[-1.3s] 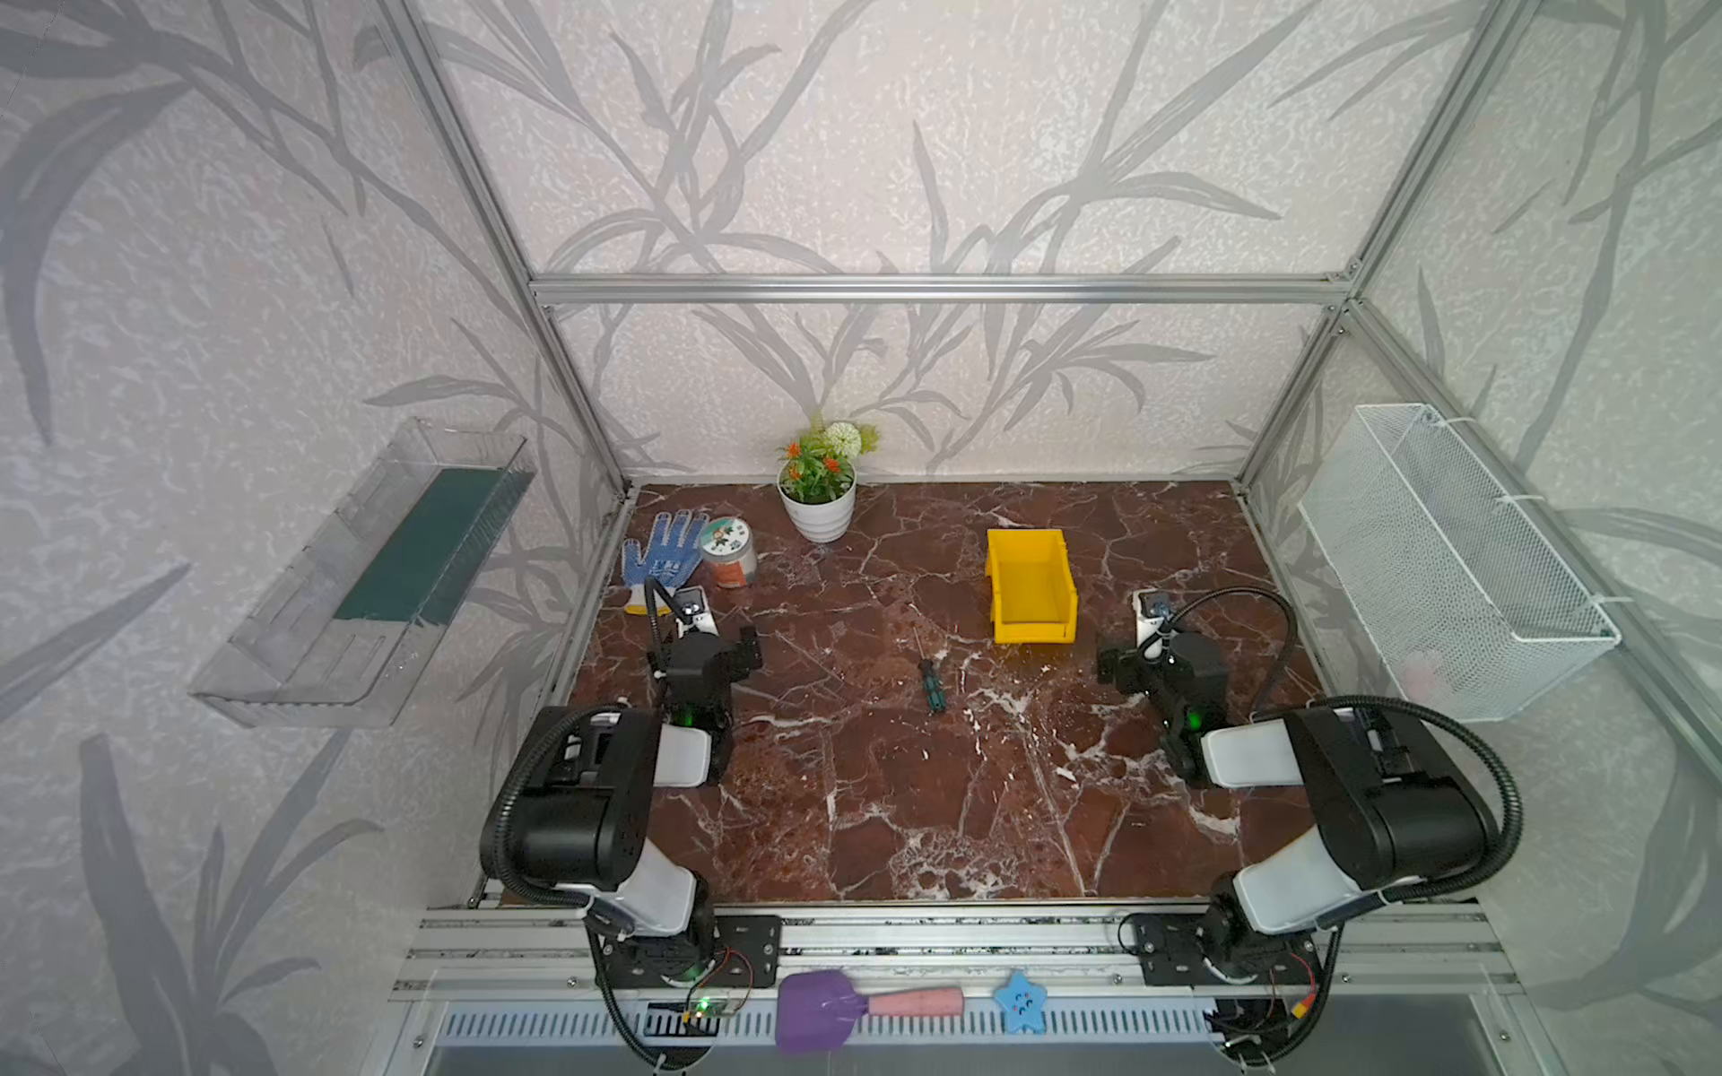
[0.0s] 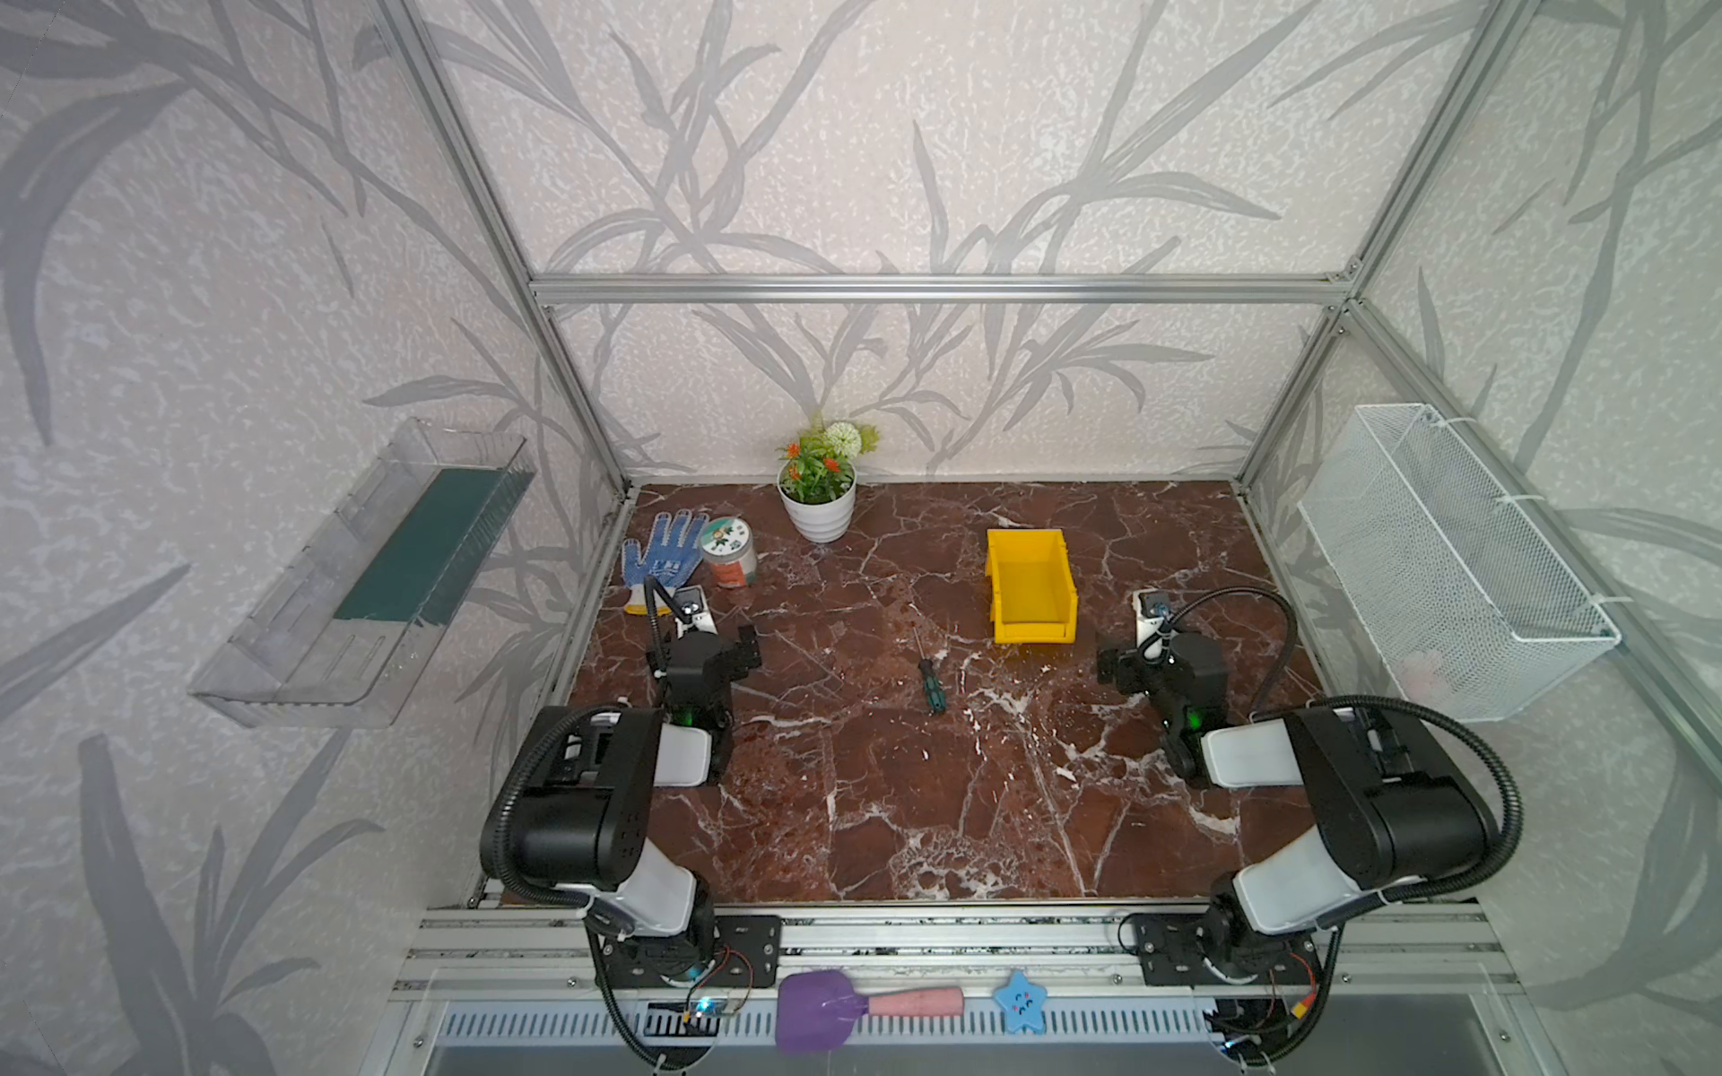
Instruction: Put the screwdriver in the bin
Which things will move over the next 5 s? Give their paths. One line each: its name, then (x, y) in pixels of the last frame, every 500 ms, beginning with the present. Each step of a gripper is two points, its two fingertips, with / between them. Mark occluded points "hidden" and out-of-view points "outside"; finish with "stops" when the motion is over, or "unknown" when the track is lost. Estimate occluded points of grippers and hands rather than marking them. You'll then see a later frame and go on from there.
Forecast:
green and black screwdriver: (931, 683) (931, 683) (931, 683) hidden hidden hidden hidden hidden hidden hidden (1023, 597)
left gripper: (654, 643)/(748, 629) (683, 627)/(779, 618) (771, 620)/(865, 620) (754, 636)/(836, 649) (751, 642)/(828, 659) (777, 641)/(849, 654) (856, 628)/(916, 628) (912, 617)/(966, 615) stops
right gripper: (1103, 651)/(1189, 638) (1150, 611)/(1247, 604) (1061, 626)/(1139, 623) (943, 686)/(986, 670) (919, 698)/(949, 684) (933, 697)/(955, 686) (992, 655)/(1007, 644) (1015, 623)/(1029, 608) (1010, 610)/(1024, 597) (1009, 603)/(1023, 591) (1009, 597)/(1034, 573)

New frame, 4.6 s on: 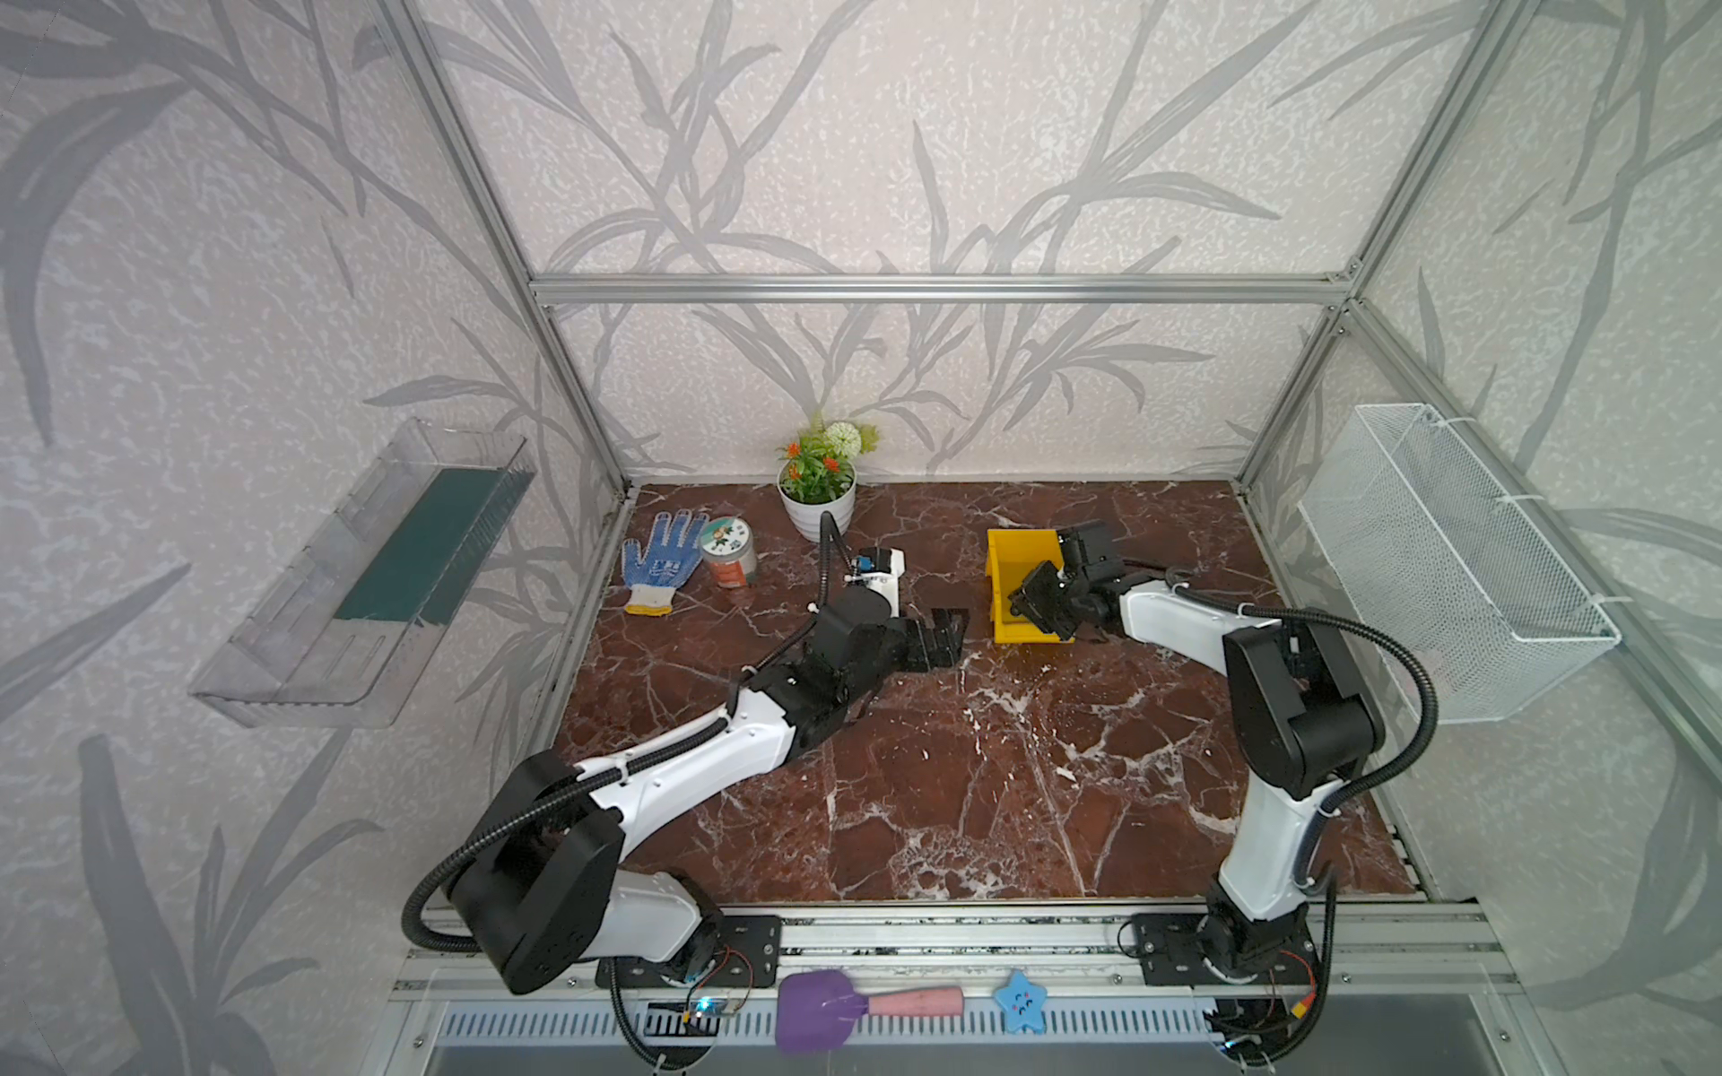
left gripper: (912, 616)/(966, 613) (912, 616)/(966, 613) (883, 594)/(947, 592) (732, 609)/(819, 583) (639, 623)/(747, 590) (634, 636)/(751, 611) (644, 671)/(739, 642) (654, 651)/(748, 629) stops
right gripper: (1009, 603)/(1023, 589) (1009, 594)/(1039, 568) (1001, 549)/(1039, 527) (1076, 591)/(1144, 576) (1125, 627)/(1218, 623) (1137, 649)/(1248, 663) (1133, 656)/(1246, 667) (1119, 646)/(1224, 646) (1095, 672)/(1192, 656) (1099, 662)/(1195, 649) (1108, 638)/(1199, 629)

